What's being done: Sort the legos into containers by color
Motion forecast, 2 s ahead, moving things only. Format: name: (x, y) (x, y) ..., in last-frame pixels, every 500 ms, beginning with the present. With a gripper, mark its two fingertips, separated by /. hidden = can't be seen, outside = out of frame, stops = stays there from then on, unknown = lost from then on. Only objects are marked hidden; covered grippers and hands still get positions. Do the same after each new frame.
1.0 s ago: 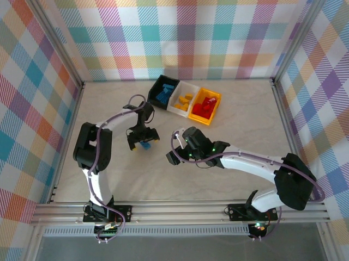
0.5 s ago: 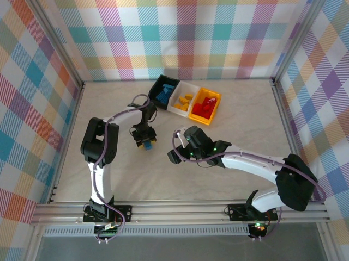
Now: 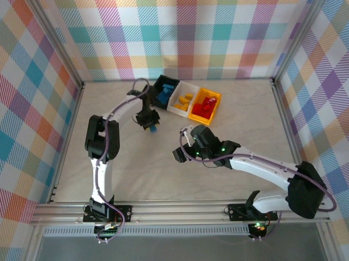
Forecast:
blue lego brick: (152, 128) (161, 105) (164, 94) stops
robot's left gripper: (149, 128)/(154, 126) (160, 93)/(164, 89) (161, 94)/(172, 85) (129, 97)/(146, 90) (104, 135)/(121, 129)
robot's right gripper: (175, 151)/(188, 143) (191, 143)/(205, 136) (211, 128)/(227, 124) (227, 131)/(243, 130) (227, 128)/(243, 127)

